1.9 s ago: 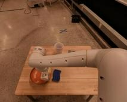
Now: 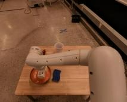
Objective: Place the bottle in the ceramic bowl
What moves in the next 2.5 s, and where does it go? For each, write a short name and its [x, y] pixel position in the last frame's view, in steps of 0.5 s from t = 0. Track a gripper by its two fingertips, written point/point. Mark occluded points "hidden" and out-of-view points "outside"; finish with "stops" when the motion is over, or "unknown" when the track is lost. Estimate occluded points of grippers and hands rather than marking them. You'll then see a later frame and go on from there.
robot gripper: [38, 76]/[46, 71] [38, 76]/[46, 71] [38, 76]/[46, 71] [37, 76]/[46, 70] [37, 76]/[45, 71] [36, 77]/[45, 72]

